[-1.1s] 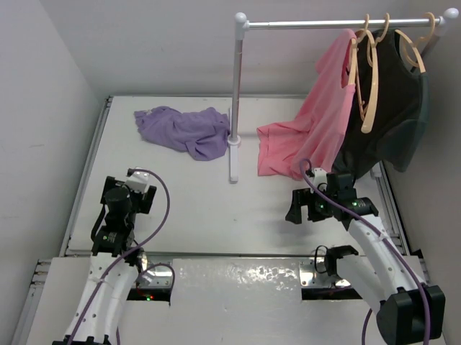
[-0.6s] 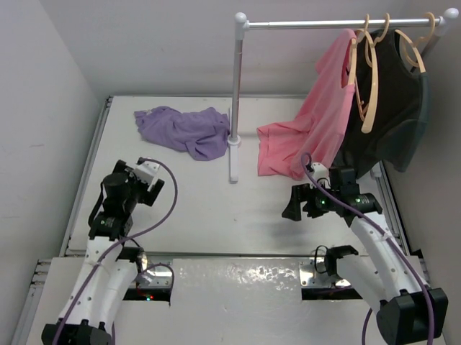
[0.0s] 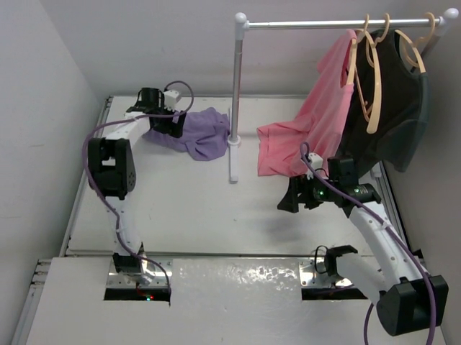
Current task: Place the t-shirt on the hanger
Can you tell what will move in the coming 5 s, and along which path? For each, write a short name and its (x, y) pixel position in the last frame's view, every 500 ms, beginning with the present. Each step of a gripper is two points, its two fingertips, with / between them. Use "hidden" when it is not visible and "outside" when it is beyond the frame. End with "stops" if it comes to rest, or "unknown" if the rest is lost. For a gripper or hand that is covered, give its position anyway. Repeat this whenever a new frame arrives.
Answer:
purple t-shirt: (187, 132) (193, 147) (199, 162) (205, 178) (211, 193) (215, 202) (219, 186) (228, 182) (234, 199) (232, 203) (234, 203)
robot's left gripper: (162, 127)/(182, 134) (178, 148)/(179, 149) (193, 143)/(194, 145) (189, 149)/(206, 161) (158, 186)/(168, 183) (156, 195)/(167, 189) (170, 187)/(183, 184) (188, 169)/(201, 173) (195, 182)/(206, 193) (200, 186)/(211, 200) (202, 195)/(202, 214)
robot's right gripper: (278, 206)/(294, 200) (274, 208)/(288, 202) (251, 195)/(264, 181) (265, 183)/(269, 180) (195, 178)/(208, 167) (194, 185)/(198, 182) (207, 163)/(208, 163) (222, 165)/(222, 165) (245, 212)/(258, 203) (250, 210)/(268, 197) (252, 204)/(269, 189)

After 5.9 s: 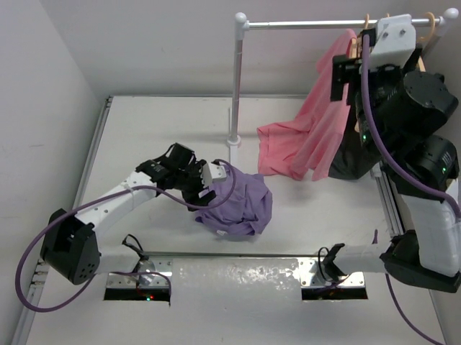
beige plastic hanger: (366, 72) (366, 72) (367, 72) (368, 72) (370, 72) (376, 72) (379, 102) (360, 165) (332, 200) (306, 212) (296, 196)
robot's left gripper: (202, 186)/(207, 207) (203, 183)/(210, 203) (198, 185)/(206, 205) (196, 188)/(204, 208) (194, 187)/(203, 206) (194, 188)/(202, 207) (193, 187)/(202, 207) (193, 181)/(203, 200) (196, 175)/(205, 194) (198, 175)/(205, 192) (204, 201)/(204, 222)
robot's right gripper: (343, 65)/(383, 59) (391, 76)/(426, 76) (380, 74)/(409, 77) (365, 74)/(390, 76) (365, 78)/(370, 78) (373, 75)/(378, 75) (376, 99)/(381, 99) (351, 190)/(355, 191) (329, 207)/(332, 208) (307, 217)/(310, 218) (302, 200)/(304, 202)

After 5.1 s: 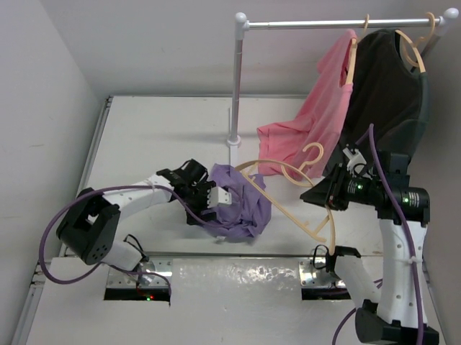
purple t-shirt: (236, 204) (236, 203) (236, 199) (232, 192) (231, 192) (230, 191) (230, 191) (227, 188) (210, 172) (202, 158) (198, 162)
beige plastic hanger: (295, 193) (288, 181) (284, 166) (284, 170) (262, 196) (251, 190) (249, 188) (240, 188) (226, 167) (215, 140) (216, 155)
robot's left gripper: (204, 203)/(203, 223) (202, 206)/(202, 219) (203, 177)/(203, 178) (207, 170)/(207, 171) (205, 167)/(206, 168) (203, 166)/(204, 167) (203, 166)/(204, 166) (205, 162)/(206, 163) (197, 129)/(198, 129) (188, 105)/(189, 106) (202, 130)/(203, 132)
robot's right gripper: (302, 196)/(303, 198) (295, 189)/(297, 190) (295, 169)/(298, 169) (289, 175)/(291, 174) (258, 205)/(260, 203) (258, 192)/(261, 190) (257, 185)/(260, 184) (239, 191)/(242, 189) (236, 168)/(239, 165) (224, 144)/(228, 142) (225, 156)/(228, 154)

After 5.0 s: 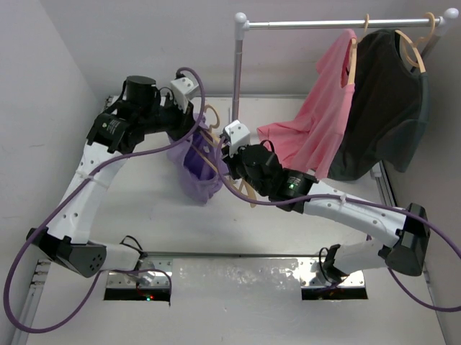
purple t-shirt: (197, 161) (202, 170) (202, 168) (203, 171) (198, 173) (193, 174) (193, 172) (192, 171) (194, 171) (197, 183) (204, 184)
beige plastic hanger: (216, 154) (222, 176) (223, 177) (223, 179) (219, 178) (207, 162) (197, 136) (199, 135) (201, 134) (200, 164) (200, 176)
robot's left gripper: (201, 128)/(202, 129) (201, 169)/(205, 180) (175, 129)/(181, 150) (203, 150)/(197, 171) (204, 165)/(203, 168) (191, 160)/(191, 164) (176, 151)/(180, 154) (177, 151)/(181, 153) (180, 150)/(183, 153) (171, 174)/(173, 178) (172, 176)/(173, 181)
robot's right gripper: (224, 154)/(228, 152) (231, 176)/(234, 173) (228, 178)/(231, 175) (226, 179)/(229, 176) (228, 183)/(230, 180) (219, 166)/(243, 148) (232, 155)/(252, 153) (202, 180)/(213, 179) (213, 178)/(218, 179) (259, 166)/(260, 167) (270, 164)/(270, 164)

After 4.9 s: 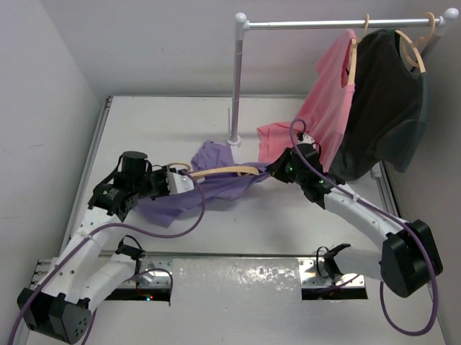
purple t-shirt: (202, 185) (208, 181) (214, 179) (222, 189) (223, 193) (223, 196) (233, 202) (244, 201) (246, 197) (249, 197) (250, 199)
beige plastic hanger: (197, 178) (204, 172) (208, 168) (210, 178) (210, 181) (215, 181) (226, 185) (239, 182) (245, 176) (250, 175) (252, 175)
robot's left gripper: (171, 177)/(172, 182) (169, 171)/(170, 175) (177, 169)/(177, 173) (186, 179)/(186, 183) (187, 182)/(188, 186) (184, 182)/(184, 187) (192, 171)/(194, 189) (178, 166)/(182, 187) (183, 166)/(184, 168) (166, 163)/(168, 167) (161, 156)/(161, 157)
robot's right gripper: (269, 167)/(270, 167) (258, 156)/(259, 156) (247, 155)/(249, 154) (235, 173)/(244, 159) (228, 184)/(231, 175) (223, 187)/(225, 183) (243, 189)/(244, 187) (252, 184)/(254, 181) (260, 179)/(262, 176) (266, 176)/(267, 174) (265, 175)/(267, 173)

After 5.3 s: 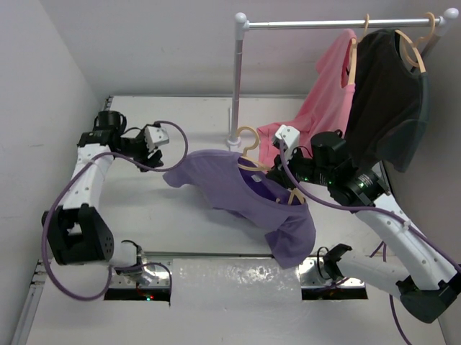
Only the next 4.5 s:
purple t-shirt: (249, 198) (251, 198) (255, 196) (256, 196) (255, 198) (252, 199) (251, 199) (250, 198) (246, 193) (239, 186)
beige plastic hanger: (252, 174) (252, 173) (256, 170) (261, 169) (258, 170) (254, 170) (252, 171) (248, 168) (236, 160) (229, 155)
robot's left gripper: (159, 149)/(163, 163) (182, 147)/(186, 170) (176, 155)/(177, 156) (168, 149)/(169, 150) (184, 106)/(193, 130) (243, 105)/(245, 136) (252, 129)/(252, 132) (243, 139)/(243, 142) (227, 142)/(227, 144) (222, 141)/(223, 143)
robot's right gripper: (267, 174)/(269, 171) (265, 172)/(267, 170) (271, 167)/(273, 164) (276, 169)/(278, 167) (274, 170)/(276, 167) (270, 169)/(272, 167) (267, 170)/(269, 167) (262, 175)/(272, 164) (286, 157)/(295, 156) (279, 158)/(289, 160)

